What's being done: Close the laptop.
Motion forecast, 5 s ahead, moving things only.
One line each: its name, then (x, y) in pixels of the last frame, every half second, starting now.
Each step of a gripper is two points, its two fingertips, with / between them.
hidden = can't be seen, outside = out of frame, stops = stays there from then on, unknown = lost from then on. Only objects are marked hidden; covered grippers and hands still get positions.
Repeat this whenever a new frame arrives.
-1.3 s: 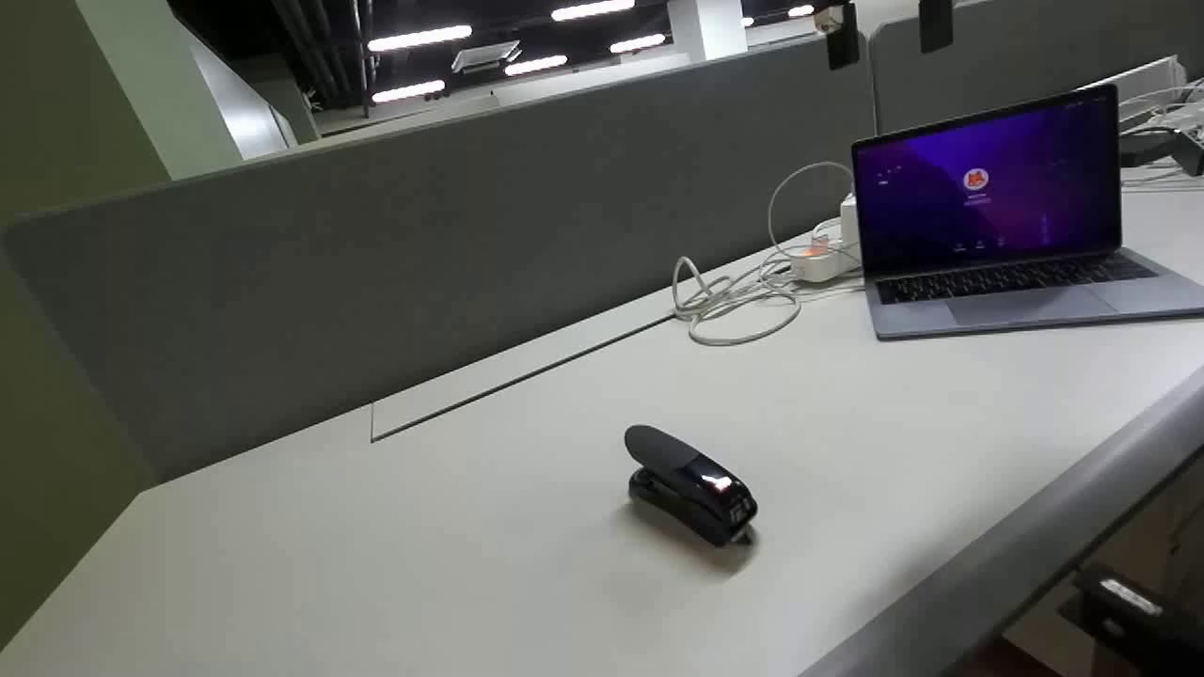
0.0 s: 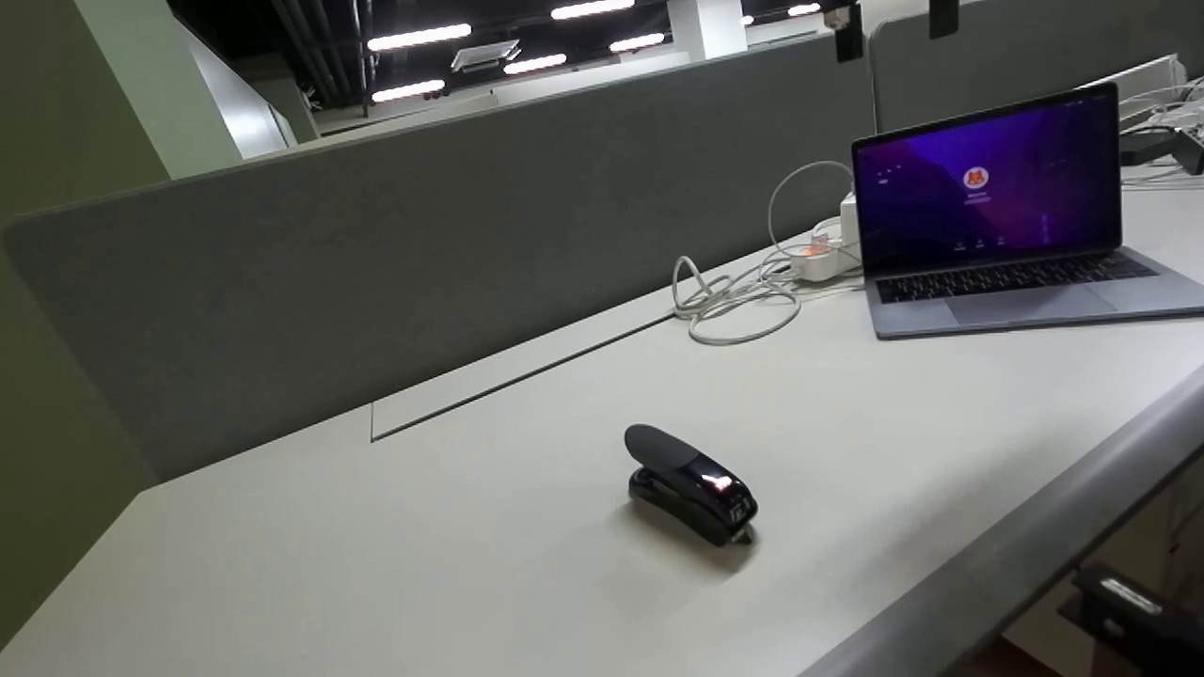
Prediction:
black two-finger gripper: (850, 56)/(944, 34) (886, 41)/(976, 18) (921, 25)/(1008, 2) (923, 35)/(1009, 18) (920, 49)/(1006, 39) (909, 68)/(994, 64) (915, 74)/(999, 69) (930, 79)/(1015, 67) (918, 100)/(997, 88) (905, 122)/(980, 109) (892, 139)/(963, 122)

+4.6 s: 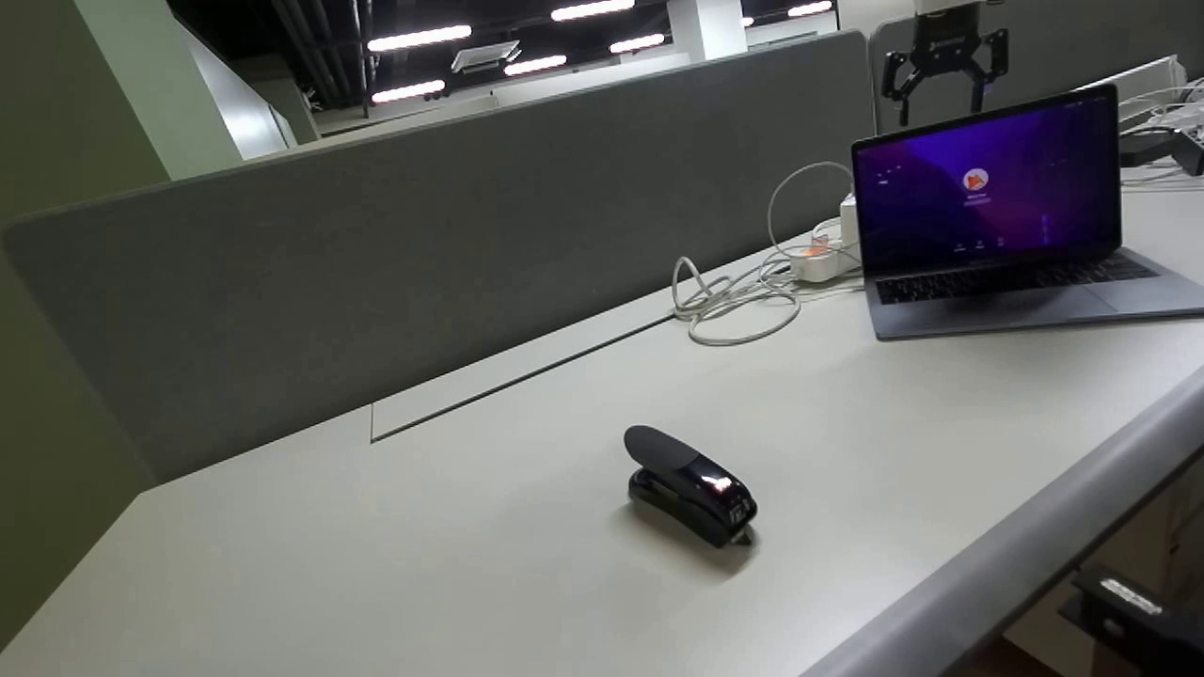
gray laptop: (1008, 224) (1008, 224) (1010, 224) (1017, 224) (1026, 234) (1031, 252) (1035, 273) (1035, 288) stops
black two-finger gripper: (903, 126)/(976, 113) (890, 141)/(961, 124) (888, 144)/(961, 127) (896, 152)/(979, 135) (906, 171)/(999, 156) (909, 205)/(1008, 192) (910, 244)/(1010, 231) (932, 274)/(1028, 259) (951, 298)/(1043, 278) (960, 309)/(1049, 287) (946, 289)/(1032, 271)

